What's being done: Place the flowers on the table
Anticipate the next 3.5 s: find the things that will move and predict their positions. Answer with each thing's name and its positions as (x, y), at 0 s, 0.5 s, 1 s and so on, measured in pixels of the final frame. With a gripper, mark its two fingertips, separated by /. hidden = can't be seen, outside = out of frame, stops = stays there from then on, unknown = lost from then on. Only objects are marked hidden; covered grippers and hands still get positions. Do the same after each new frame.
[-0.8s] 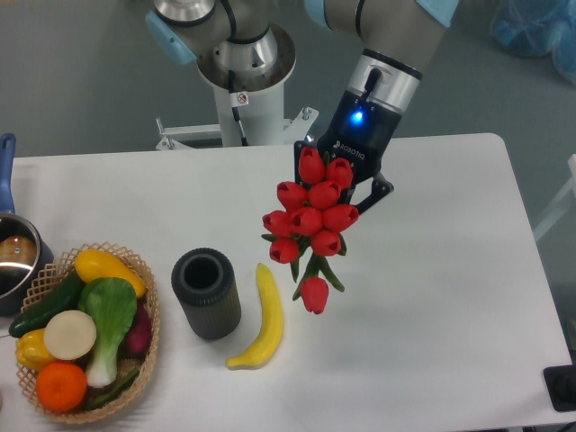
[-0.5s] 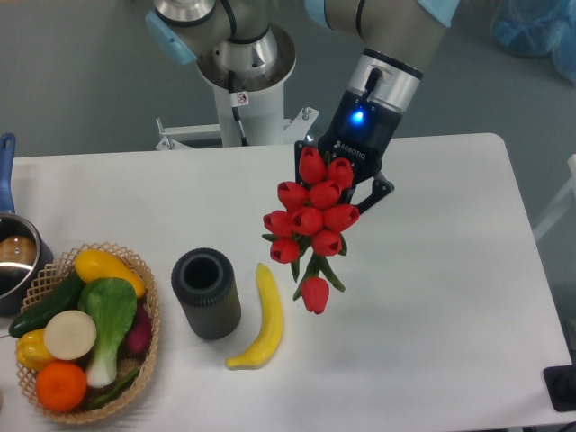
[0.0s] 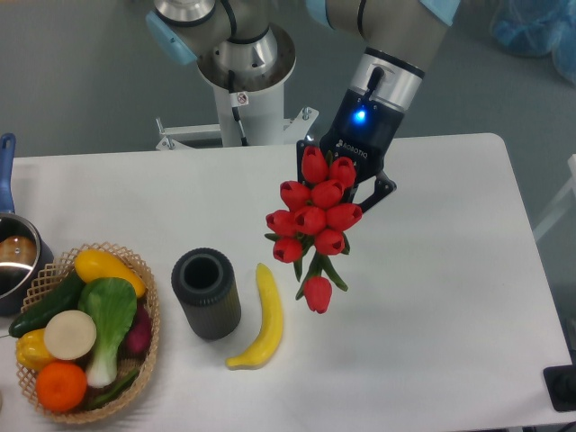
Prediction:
red tulip bouquet: (319, 218) (337, 216) (359, 217) (384, 230) (388, 264) (389, 281) (384, 289) (381, 287)
gripper: (328, 236)/(306, 225) (334, 235)/(313, 224) (384, 211)/(363, 204) (401, 217)/(381, 211) (402, 253)/(385, 246) (401, 270)/(385, 263) (415, 283)/(380, 268) (429, 284)/(382, 264)

